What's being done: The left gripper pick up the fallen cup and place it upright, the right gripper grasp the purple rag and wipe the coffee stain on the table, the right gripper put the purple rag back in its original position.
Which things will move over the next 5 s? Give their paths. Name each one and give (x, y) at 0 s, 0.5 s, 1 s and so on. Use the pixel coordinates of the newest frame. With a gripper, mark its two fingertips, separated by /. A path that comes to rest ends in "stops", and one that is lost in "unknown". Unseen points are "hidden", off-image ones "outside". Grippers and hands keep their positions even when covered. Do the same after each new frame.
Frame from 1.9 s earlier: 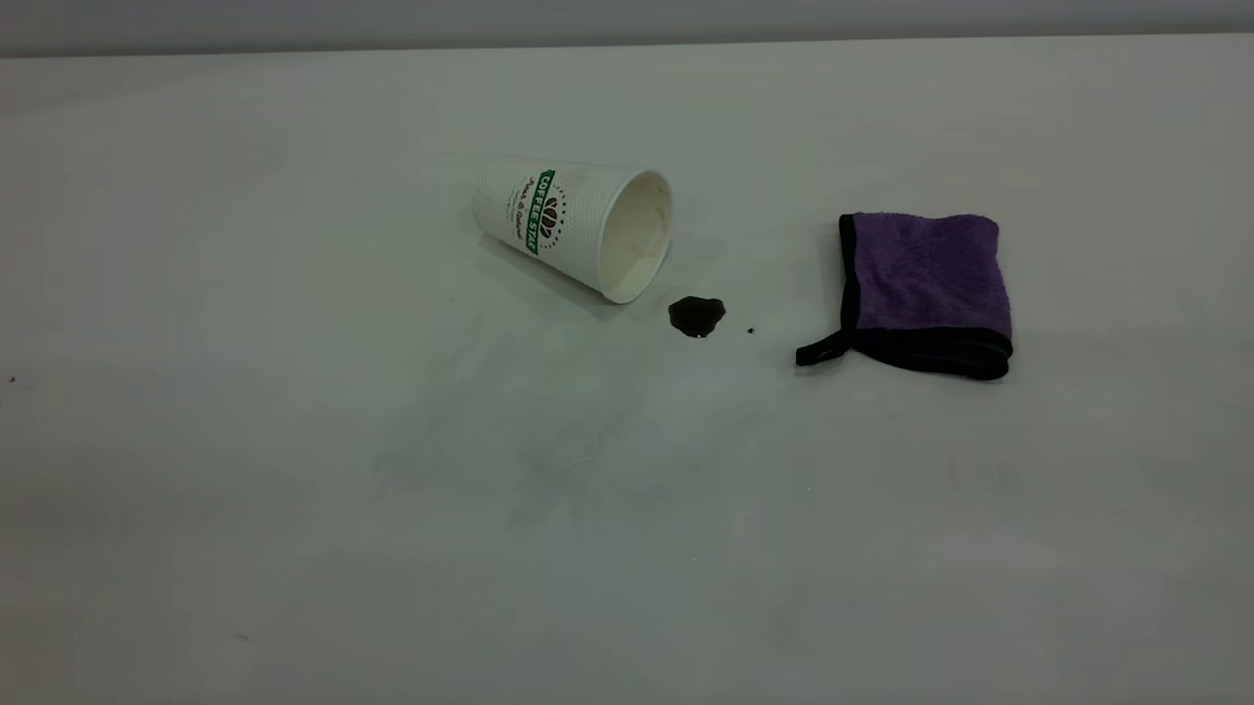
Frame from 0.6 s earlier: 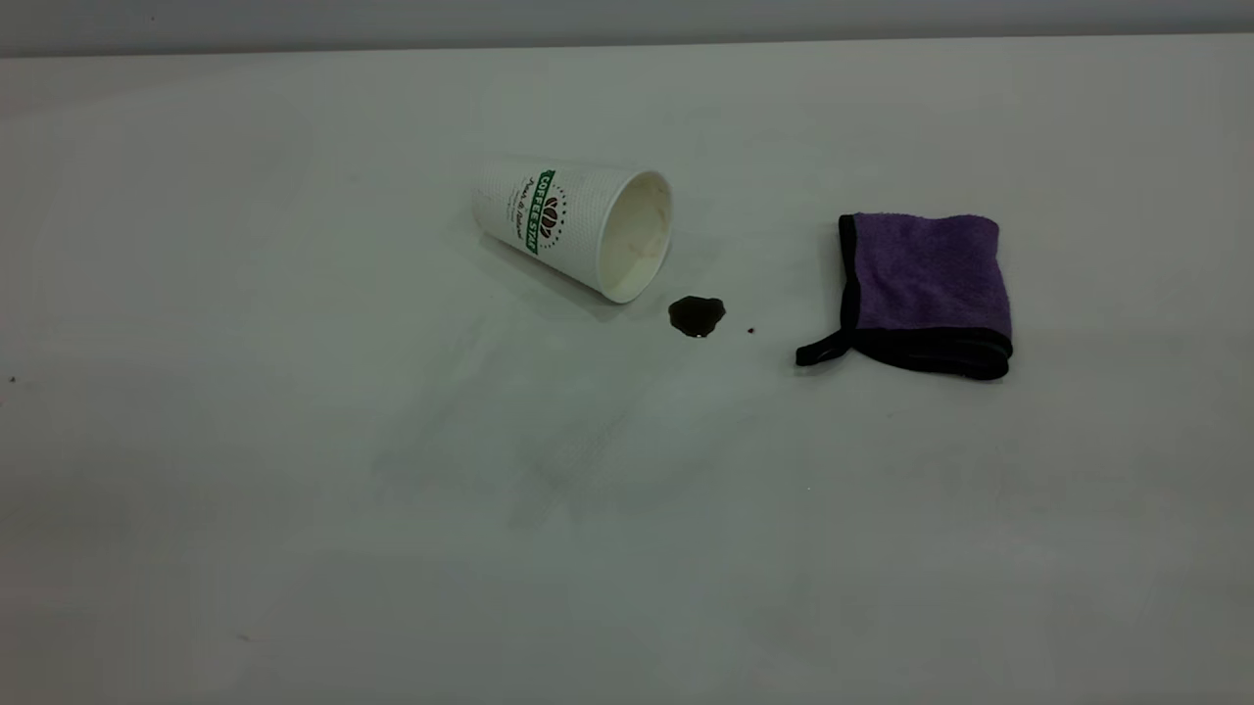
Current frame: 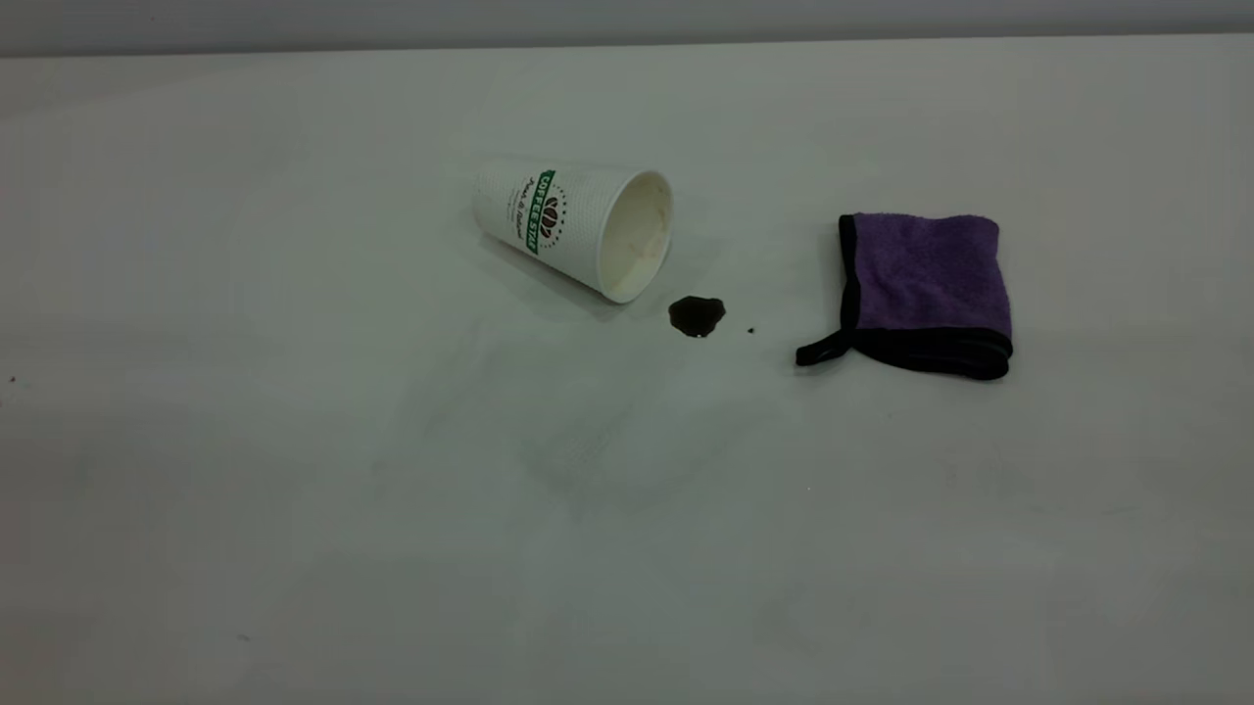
white paper cup: (578, 229) (578, 229) (578, 229) (578, 229) (578, 229) (578, 229) (578, 229) (573, 229) (564, 200) (528, 178) (477, 208)
robot's left gripper: outside outside (286, 124)/(371, 151) (559, 141)/(639, 183) (582, 174)/(655, 219) (588, 176)/(659, 217) (566, 151)/(634, 193) (557, 177)/(621, 222) (537, 168)/(552, 181) (466, 119)/(467, 120) (392, 183)/(393, 183)

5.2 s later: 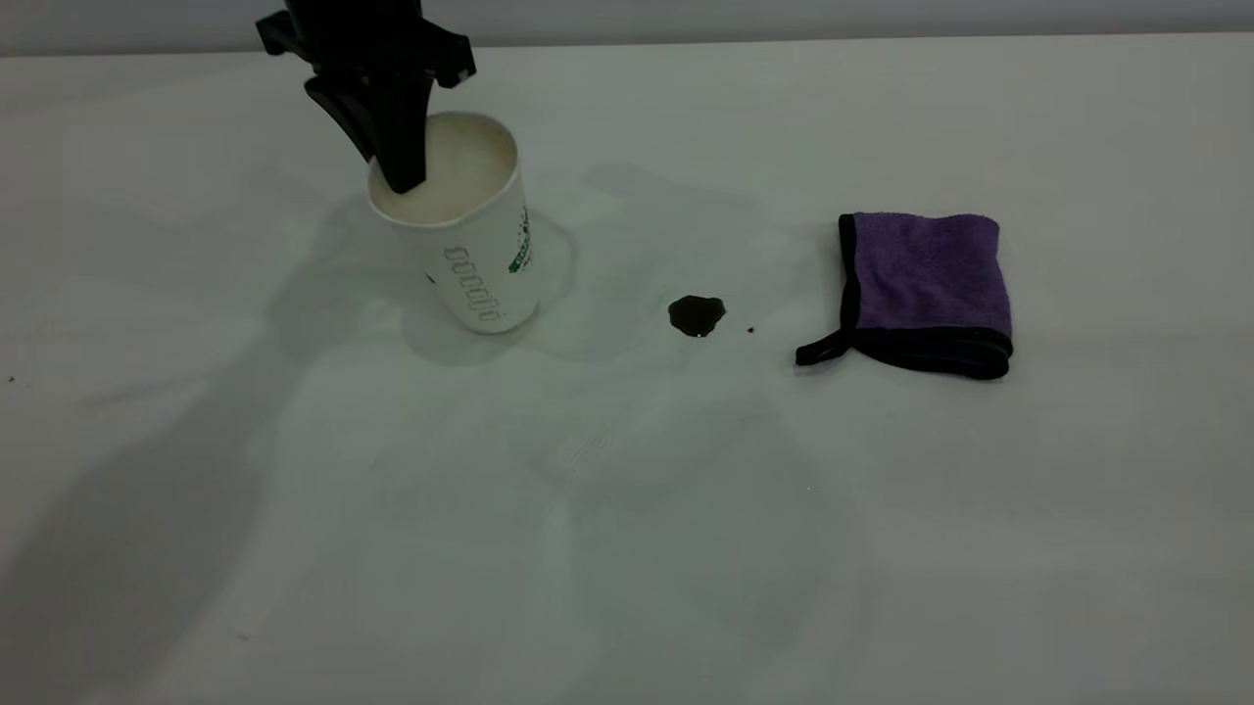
robot's left gripper: (395, 190)/(396, 190) (403, 200)/(414, 203) (381, 197)/(426, 209) (368, 28)/(418, 40) outside outside outside outside outside outside outside

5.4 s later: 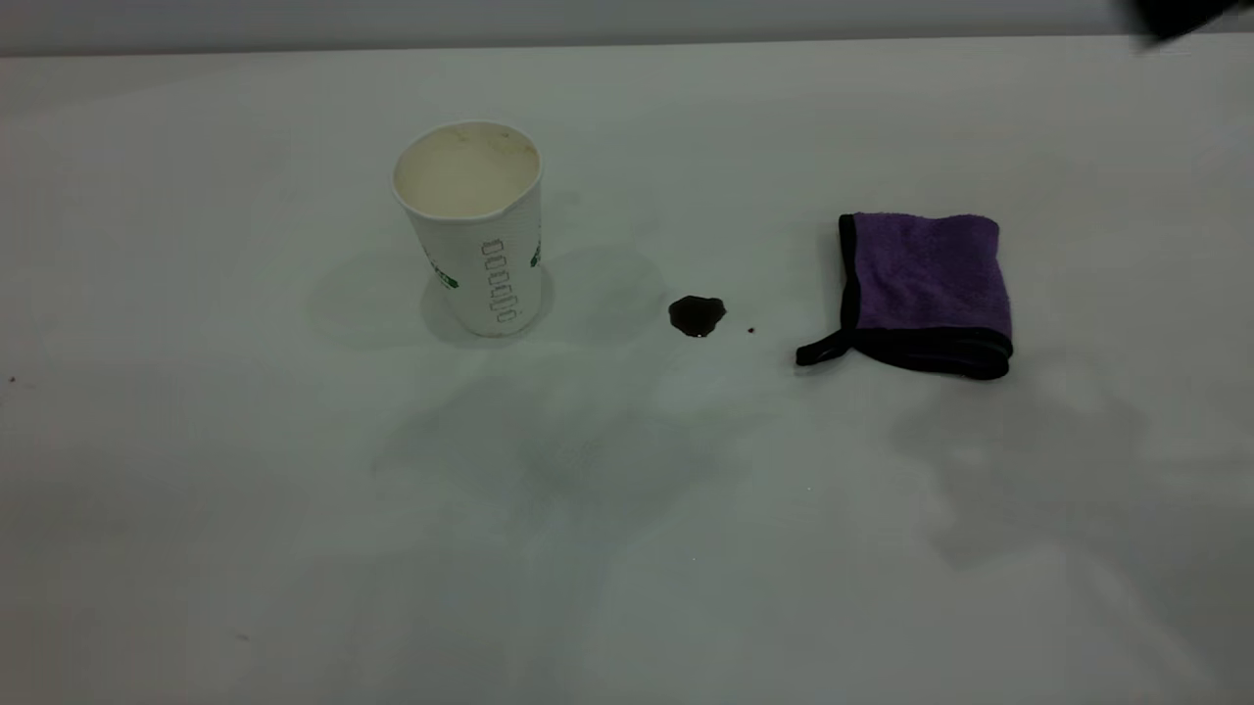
purple rag with black trim: (925, 294) (925, 294) (925, 294) (846, 292) (768, 290) (755, 303) (742, 316) (729, 329) (867, 308) (982, 290) (982, 290)
robot's right gripper: (1129, 46)/(1211, 13) (974, 227)/(1039, 201) (925, 252)/(980, 226) (924, 290)/(960, 274) (784, 275)/(789, 273) (672, 340)/(676, 337) (591, 468)/(595, 464) (743, 324)/(748, 322) (989, 274)/(999, 274) (997, 203)/(1044, 201) outside

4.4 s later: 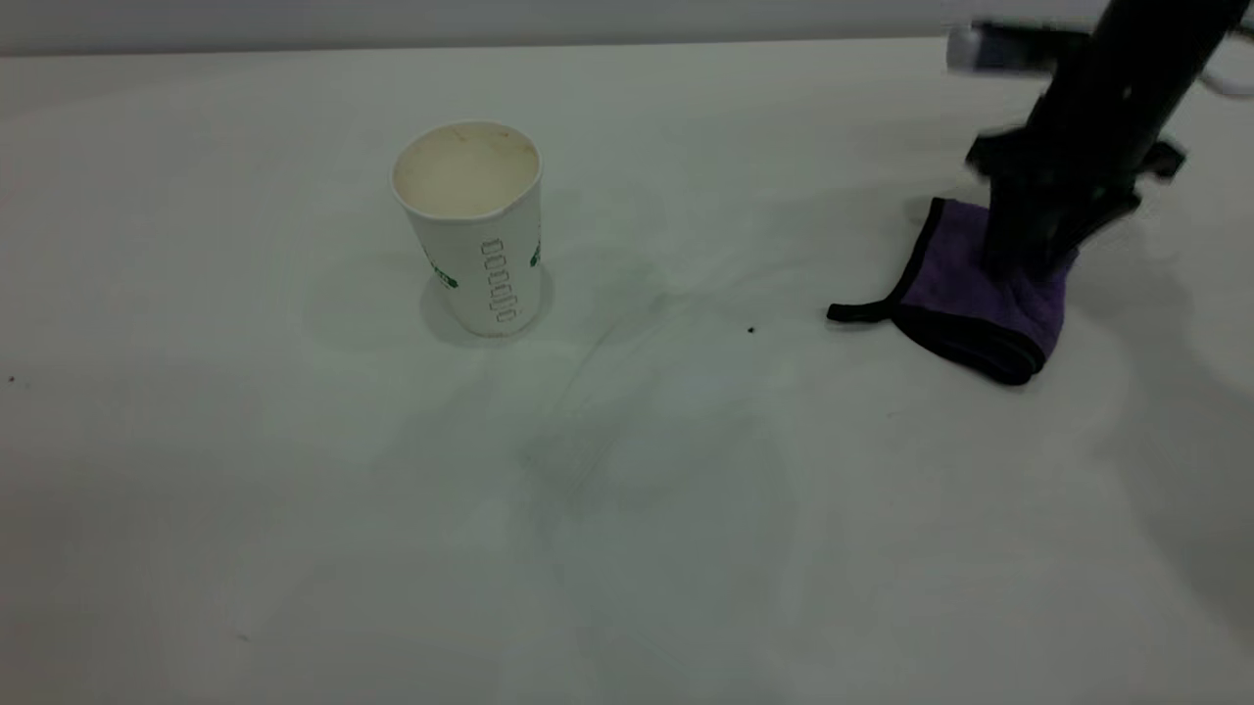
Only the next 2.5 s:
robot's right gripper: (994, 254)/(1036, 252) outside outside outside outside outside

